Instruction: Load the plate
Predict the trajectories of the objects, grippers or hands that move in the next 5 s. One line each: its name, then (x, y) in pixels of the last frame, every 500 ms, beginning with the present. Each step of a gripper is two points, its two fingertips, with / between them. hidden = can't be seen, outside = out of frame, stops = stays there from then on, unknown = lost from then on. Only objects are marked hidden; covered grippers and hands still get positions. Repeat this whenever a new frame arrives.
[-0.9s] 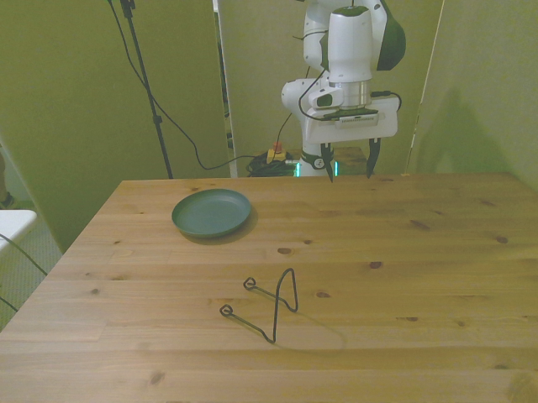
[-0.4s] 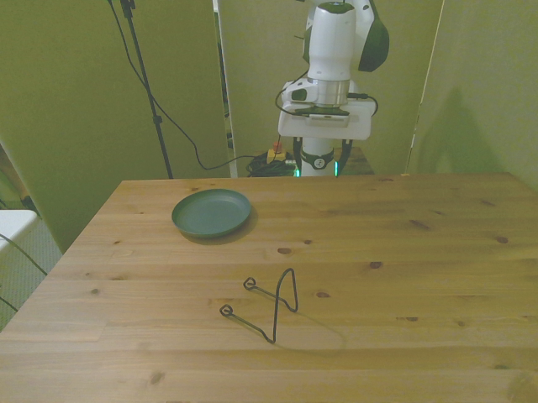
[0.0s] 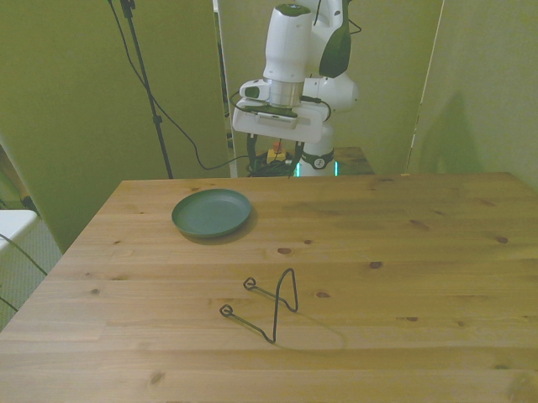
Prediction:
green plate: (212, 213) (212, 213) (212, 213) (212, 213) (210, 214) (207, 213) (209, 208) (211, 211) (208, 206) (205, 201) (211, 221)
robot gripper: (253, 173)/(289, 178) (242, 180)/(278, 186) (229, 196)/(263, 205) (227, 201)/(258, 209) (230, 206)/(252, 211) (237, 210)/(246, 212) (241, 208)/(244, 209) (241, 197)/(244, 198) (239, 187)/(242, 187) (236, 176)/(240, 177) (246, 193)/(251, 194)

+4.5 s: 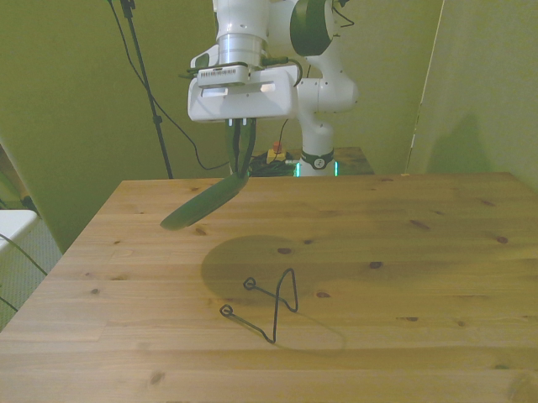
green plate: (205, 201) (211, 221) (217, 240) (223, 243) (230, 236) (235, 233) (236, 246) (237, 259) (239, 270) (250, 274) (248, 277)
robot gripper: (236, 176)/(240, 177) (246, 193)/(251, 194) (256, 209)/(261, 211) (261, 208)/(266, 211) (263, 196)/(269, 199) (265, 189)/(271, 192) (264, 206)/(270, 210) (263, 223)/(269, 227) (264, 236)/(271, 240) (273, 233)/(281, 238) (268, 238)/(275, 242)

